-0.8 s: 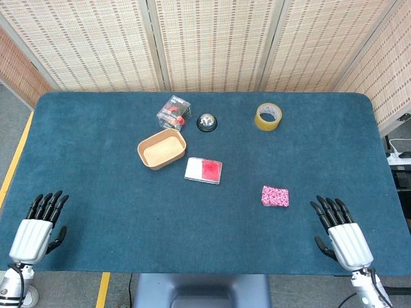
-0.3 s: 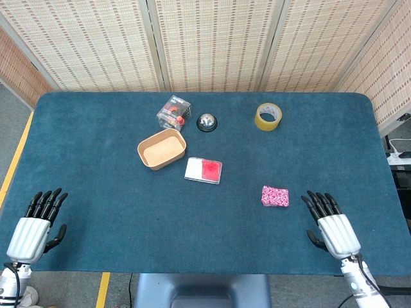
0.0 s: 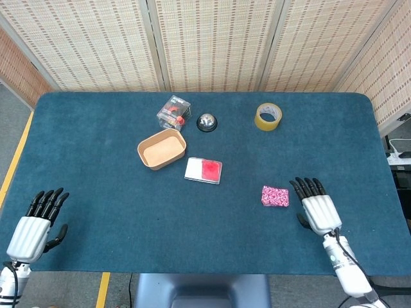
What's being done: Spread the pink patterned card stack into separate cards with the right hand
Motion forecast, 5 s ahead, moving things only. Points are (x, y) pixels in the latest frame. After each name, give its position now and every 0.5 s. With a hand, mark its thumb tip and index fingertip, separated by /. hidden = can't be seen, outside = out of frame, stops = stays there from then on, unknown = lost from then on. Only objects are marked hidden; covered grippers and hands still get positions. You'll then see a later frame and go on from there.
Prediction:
pink patterned card: (275, 195) (275, 195) (275, 195) (275, 195) (275, 195) (275, 196) (275, 194) (272, 193) (251, 208) (244, 216) (244, 217)
right robot hand: (298, 214)/(290, 181) (284, 210)/(275, 180) (277, 207)/(269, 181) (277, 207)/(269, 183) (277, 206)/(270, 184) (277, 206)/(270, 184) (277, 204)/(270, 182) (275, 203)/(267, 181) (254, 217)/(244, 197) (247, 223)/(233, 201) (255, 219)/(240, 192)

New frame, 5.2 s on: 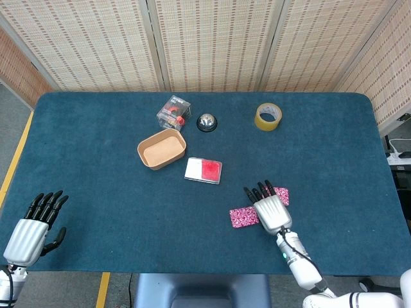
pink patterned card: (275, 196) (275, 196) (275, 196) (275, 196) (275, 197) (275, 197) (273, 198) (266, 212) (274, 236) stops
right robot hand: (259, 217)/(244, 188) (282, 203)/(272, 176) (281, 205)/(272, 178) (279, 206)/(269, 182) (278, 206)/(269, 185) (277, 206)/(269, 184) (275, 207)/(266, 186) (270, 221)/(259, 201) (277, 245)/(264, 227) (277, 246)/(263, 224) (278, 246)/(261, 220)

